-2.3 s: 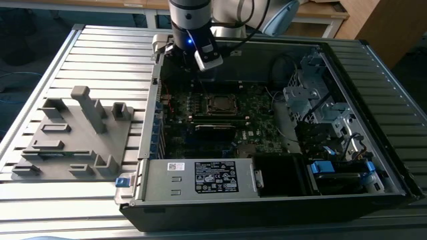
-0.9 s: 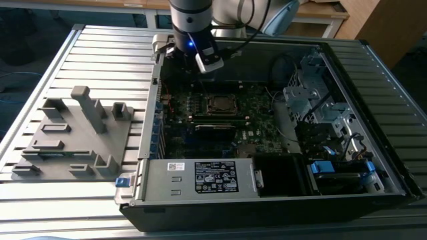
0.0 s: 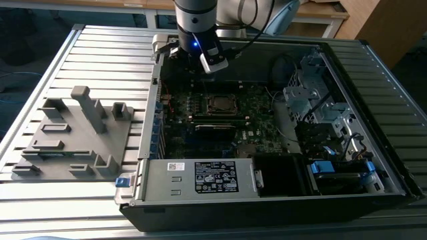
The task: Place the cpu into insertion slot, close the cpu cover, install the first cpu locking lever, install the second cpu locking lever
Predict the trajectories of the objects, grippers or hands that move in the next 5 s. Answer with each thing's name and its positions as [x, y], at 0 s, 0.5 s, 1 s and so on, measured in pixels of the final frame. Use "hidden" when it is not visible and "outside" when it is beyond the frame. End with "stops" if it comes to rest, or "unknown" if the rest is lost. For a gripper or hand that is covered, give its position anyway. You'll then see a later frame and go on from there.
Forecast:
metal CPU locking lever: [204, 83] [204, 82] [205, 82] [206, 82] [206, 82] [207, 82] [207, 82] [207, 82] [207, 82] [210, 83] [214, 86]

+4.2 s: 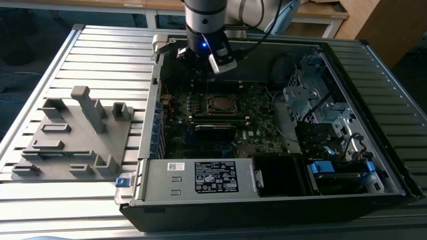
metal CPU locking lever: [207, 82] [212, 84] [216, 87] [219, 89] stops

